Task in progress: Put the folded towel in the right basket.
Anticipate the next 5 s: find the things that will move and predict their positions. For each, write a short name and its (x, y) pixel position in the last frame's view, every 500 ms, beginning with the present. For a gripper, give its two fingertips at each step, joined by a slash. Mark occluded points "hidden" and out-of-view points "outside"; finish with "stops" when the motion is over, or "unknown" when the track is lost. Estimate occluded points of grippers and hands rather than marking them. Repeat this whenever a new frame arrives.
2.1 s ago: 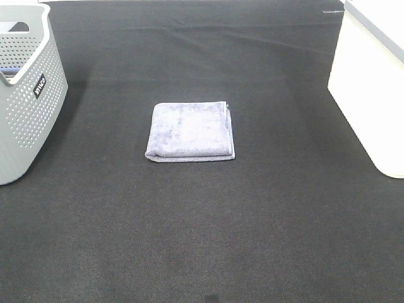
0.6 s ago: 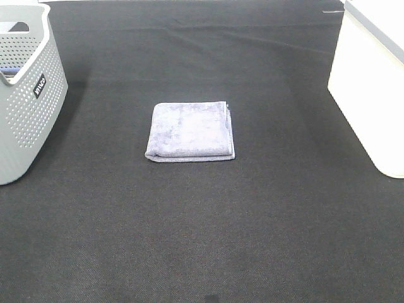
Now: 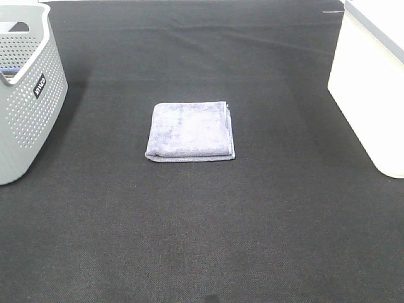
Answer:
black robot gripper: outside outside outside outside outside outside outside outside (256, 70)/(291, 81) (237, 108)/(268, 121) (225, 115)/(252, 130)

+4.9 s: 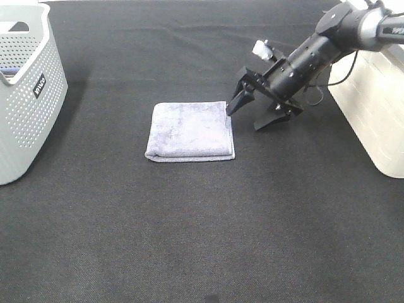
folded lavender towel: (191, 132) (191, 132) (191, 131) (201, 116) (250, 34) hidden hidden hidden hidden hidden hidden
black robot gripper: (228, 114)/(256, 129) (215, 118)/(243, 130) (210, 129)/(217, 130) (216, 111)/(219, 112) outside outside outside outside outside outside outside

